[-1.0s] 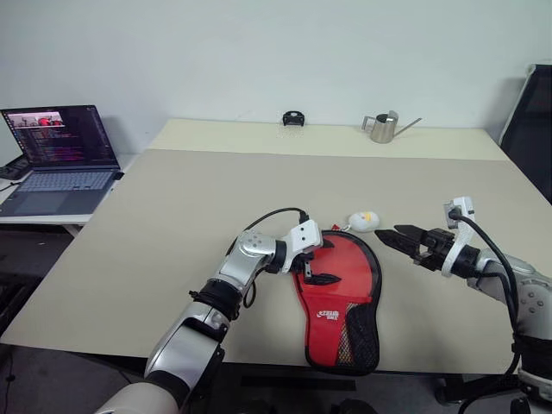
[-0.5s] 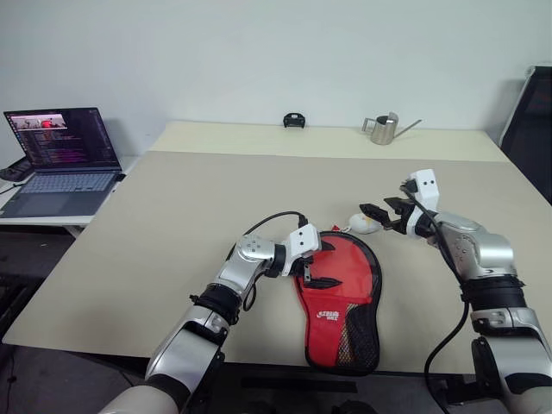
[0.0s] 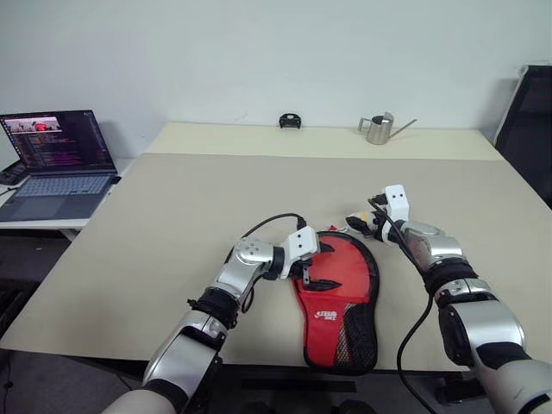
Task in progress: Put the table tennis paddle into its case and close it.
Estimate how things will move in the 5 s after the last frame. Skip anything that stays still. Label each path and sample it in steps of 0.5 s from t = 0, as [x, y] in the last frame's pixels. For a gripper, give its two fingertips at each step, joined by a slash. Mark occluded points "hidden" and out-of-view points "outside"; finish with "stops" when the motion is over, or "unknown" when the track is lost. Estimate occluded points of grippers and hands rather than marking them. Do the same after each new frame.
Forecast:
white plush zipper charm: [362, 223] [362, 221] [379, 220] [401, 259] [425, 329] [430, 407] [405, 408] [395, 405] hidden [369, 407] [367, 399]
red and black paddle case: [337, 298] [337, 298] [341, 297] [344, 298] [349, 303] [354, 308] [355, 309] [355, 310] [353, 308] [349, 305] [348, 304]
left gripper: [342, 285]/[335, 250] [342, 284]/[335, 250] [344, 284]/[338, 250] [348, 285]/[341, 252] [354, 289]/[348, 255] [358, 293]/[351, 260] [359, 294]/[352, 260] [359, 294]/[353, 260] [356, 292]/[348, 257] [323, 273]/[309, 240] [283, 248]/[261, 221]
right gripper: [346, 219]/[362, 214] [348, 221]/[359, 214] [364, 220]/[375, 214] [387, 256]/[398, 250] [406, 330]/[416, 320] [411, 412]/[417, 404] [389, 412]/[395, 406] [378, 395]/[381, 374] [377, 330]/[381, 302] [392, 255]/[405, 239] [412, 224]/[429, 211]

